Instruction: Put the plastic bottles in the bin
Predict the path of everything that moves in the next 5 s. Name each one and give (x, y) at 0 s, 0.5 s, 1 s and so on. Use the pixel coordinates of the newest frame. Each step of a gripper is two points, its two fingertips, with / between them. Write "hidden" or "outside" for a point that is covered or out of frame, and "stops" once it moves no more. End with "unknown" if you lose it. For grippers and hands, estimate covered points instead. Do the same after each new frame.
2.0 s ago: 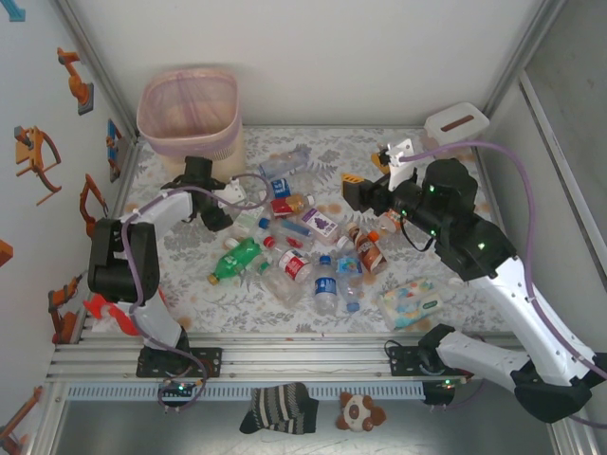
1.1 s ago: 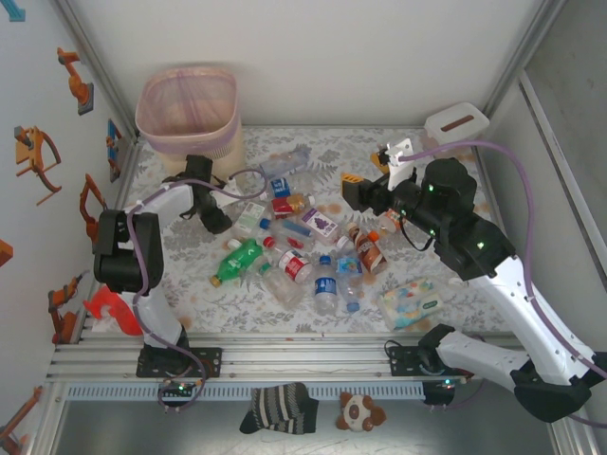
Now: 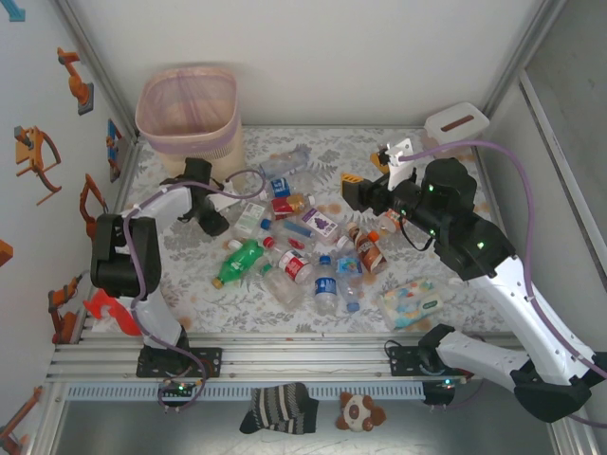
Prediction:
clear bottle with white cap: (214, 206) (218, 195) (218, 180) (211, 138) (194, 91) (195, 77) (204, 98) (210, 122) (211, 130) hidden hidden
robot's left gripper: (210, 209)/(221, 225) (211, 193)/(222, 207) (211, 179)/(223, 193) (208, 138)/(223, 151) (182, 89)/(201, 98) (186, 77)/(204, 82) (201, 103)/(215, 102) (209, 133)/(221, 130) (208, 140)/(224, 137) (206, 141)/(225, 136) (203, 131)/(223, 127)
robot's right gripper: (343, 174)/(370, 158) (343, 174)/(370, 158) (343, 174)/(370, 158) (343, 174)/(370, 158) (343, 174)/(370, 158) (349, 173)/(376, 157) (352, 174)/(379, 159) stops

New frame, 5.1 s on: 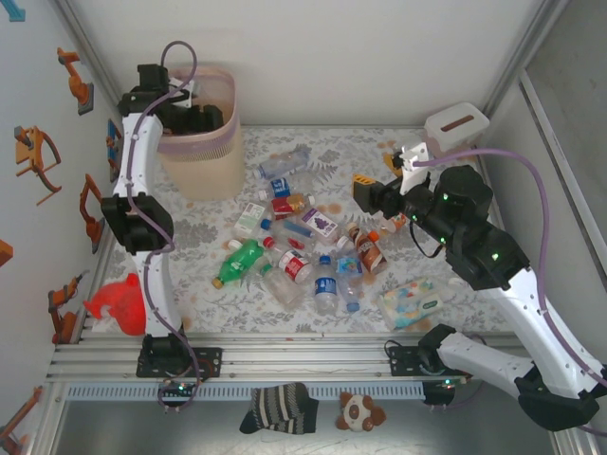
green bottle with yellow cap: (239, 262) (239, 262) (239, 262) (239, 262) (239, 262) (239, 262) (241, 263) (241, 252) (241, 242) (236, 223) (213, 167)
robot's left gripper: (201, 125)/(222, 121) (191, 104)/(214, 103) (192, 138)/(215, 141) (204, 195)/(228, 201) (216, 244)/(240, 247) (224, 257)/(248, 262) (227, 260)/(252, 266) (231, 263)/(252, 268) (233, 255)/(252, 260) (227, 218)/(247, 222) (202, 164)/(222, 166)
robot's right gripper: (355, 174)/(383, 159) (359, 170)/(389, 159) (367, 175)/(397, 171) (362, 178)/(389, 177) stops

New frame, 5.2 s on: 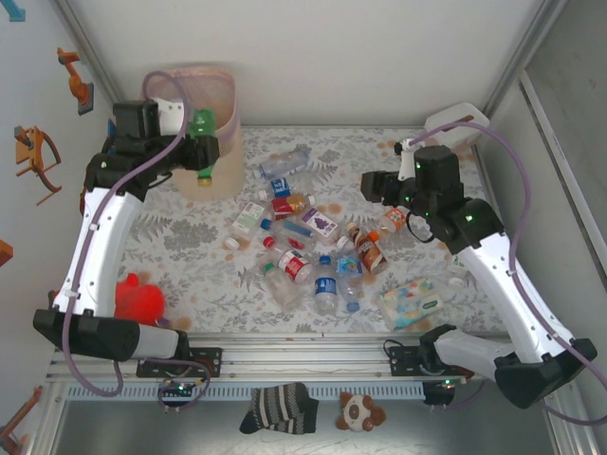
green bottle with yellow cap: (204, 144) (175, 93) (166, 97) (174, 114) (181, 128) stops
robot's left gripper: (194, 142)/(214, 143) (164, 92)/(185, 92) (154, 92)/(175, 94) (165, 118)/(184, 119) (174, 137)/(192, 138) (174, 138)/(197, 138) (168, 127)/(194, 126) (159, 109)/(186, 107) (175, 135)/(198, 130) (213, 163)/(234, 159) (222, 169)/(242, 164)
robot's right gripper: (366, 176)/(393, 176) (370, 175)/(396, 175) (374, 173)/(401, 174) (375, 173)/(402, 174) (376, 172)/(403, 173) (379, 174)/(406, 175) (380, 174)/(407, 175) (391, 174)/(419, 177) (418, 190)/(443, 200) (457, 215)/(480, 236) (450, 240)/(477, 260)

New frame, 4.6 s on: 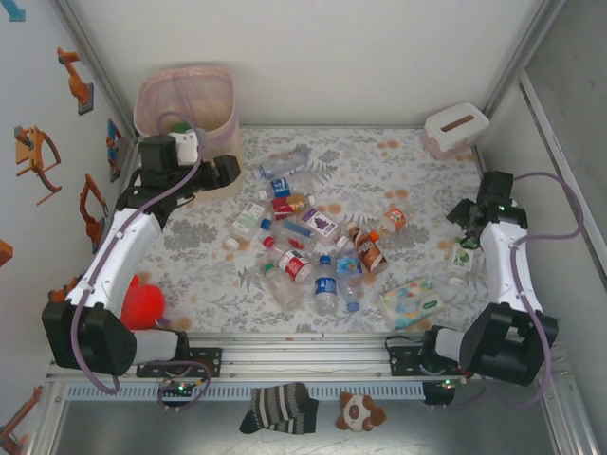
clear bottle with green and white label: (461, 261) (461, 260) (454, 258) (452, 255) (451, 234) (432, 184) (383, 155) (373, 151) (364, 148) (354, 145) (355, 145)
robot's left gripper: (216, 166)/(237, 162) (224, 170)/(244, 165) (231, 172)/(249, 166) (234, 173)/(253, 168) (250, 167)/(268, 165) (287, 165)/(300, 171) (326, 165)/(332, 184) (340, 161)/(352, 186) (347, 156)/(361, 176) (351, 156)/(363, 171) (352, 156)/(363, 170)
robot's right gripper: (461, 217)/(484, 238) (448, 241)/(475, 260) (443, 249)/(466, 264) (445, 246)/(463, 258) (446, 221)/(463, 234) (423, 166)/(439, 173) (372, 148)/(385, 141) (349, 137)/(365, 134) (340, 138)/(356, 135) (342, 136)/(359, 134) (343, 136)/(361, 134)

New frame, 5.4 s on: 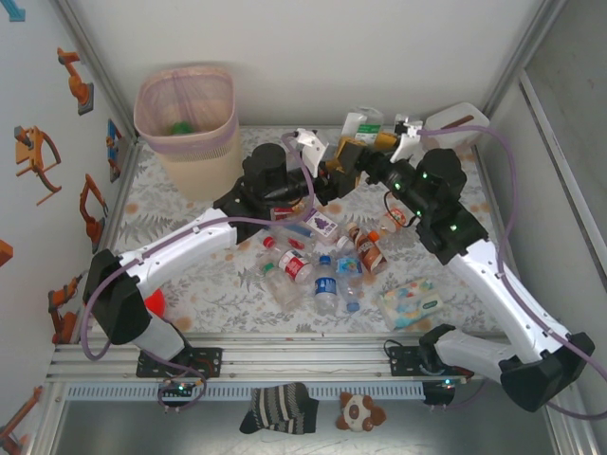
clear bottle with green and white label: (356, 145) (335, 139) (258, 109) (183, 82) (185, 95) (197, 100) (207, 108) hidden hidden hidden hidden
robot's left gripper: (351, 156)/(361, 169) (330, 150)/(341, 161) (245, 102)/(259, 106) (185, 94)/(198, 94) (187, 109)/(196, 105) (206, 111)/(215, 106) (203, 114)/(214, 108) (202, 115)/(214, 108) (193, 102)/(206, 96) (189, 121)/(203, 117) (213, 156)/(226, 154)
robot's right gripper: (343, 138)/(369, 135) (358, 140)/(387, 136) (358, 144)/(388, 140) (359, 143)/(389, 139) (358, 144)/(388, 140) (358, 144)/(388, 141) (361, 144)/(392, 140) (362, 144)/(393, 140) (364, 148)/(396, 148) (373, 166)/(403, 172) (386, 195)/(414, 209)

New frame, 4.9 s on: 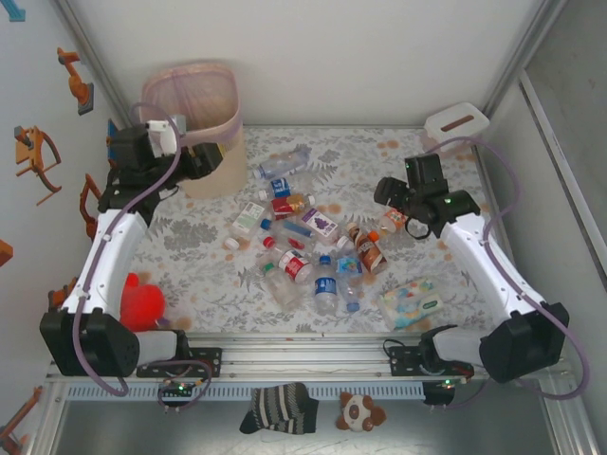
clear bottle with orange label and cap: (392, 221) (392, 221) (392, 221) (392, 220) (394, 213) (384, 183) (356, 155) (334, 151) (325, 146) (303, 134) (229, 92)
robot's left gripper: (207, 149)/(221, 147) (227, 168)/(241, 166) (233, 168)/(247, 167) (235, 168)/(250, 167) (237, 167)/(251, 166) (263, 161)/(277, 163) (312, 161)/(322, 173) (341, 162)/(341, 181) (343, 164)/(340, 180) (321, 147)/(322, 161) (245, 97)/(260, 106)
robot's right gripper: (383, 190)/(411, 202) (389, 202)/(412, 220) (386, 211)/(405, 228) (387, 212)/(401, 226) (390, 206)/(402, 219) (383, 174)/(397, 182) (352, 146)/(362, 144) (330, 155)/(336, 146) (329, 155)/(335, 144) (339, 166)/(352, 146) (341, 170)/(355, 152)

